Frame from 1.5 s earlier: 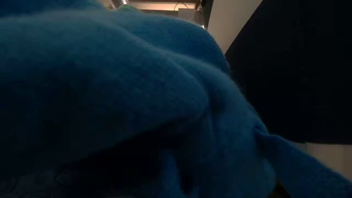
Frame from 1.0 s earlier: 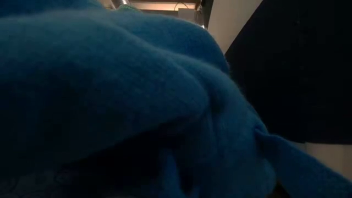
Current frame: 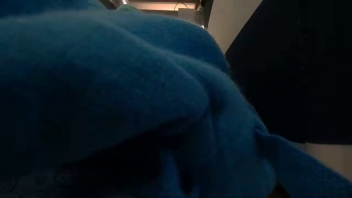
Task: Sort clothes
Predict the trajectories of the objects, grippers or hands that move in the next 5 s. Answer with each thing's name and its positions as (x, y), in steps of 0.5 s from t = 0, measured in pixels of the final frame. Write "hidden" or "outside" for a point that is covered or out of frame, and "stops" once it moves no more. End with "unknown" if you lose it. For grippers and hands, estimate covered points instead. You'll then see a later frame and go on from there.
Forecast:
pale pink garment: hidden hidden (165, 11) (164, 11) (164, 11) (164, 11) (164, 10) (165, 10) (168, 10) (176, 10) (184, 11)

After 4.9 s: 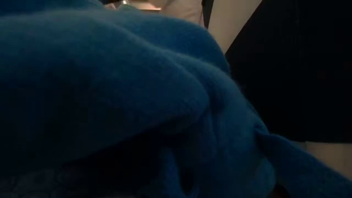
pale pink garment: (183, 11) (192, 12) hidden hidden hidden hidden hidden hidden hidden hidden hidden

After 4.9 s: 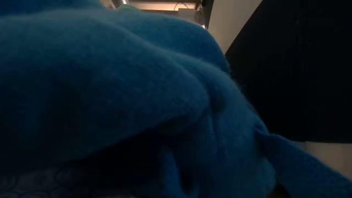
green patterned garment: (128, 9) (128, 9) (129, 6) (135, 3) (141, 3) (145, 4) (148, 4) (155, 5) (159, 6) stops
blue knit sweater: (132, 99) (132, 99) (137, 99) (144, 100) (143, 101) (142, 101) stops

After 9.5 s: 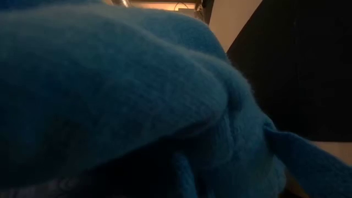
beige printed garment: hidden hidden hidden hidden (131, 4) (141, 5) (169, 7) (165, 7) (163, 7) (162, 8) (165, 7)

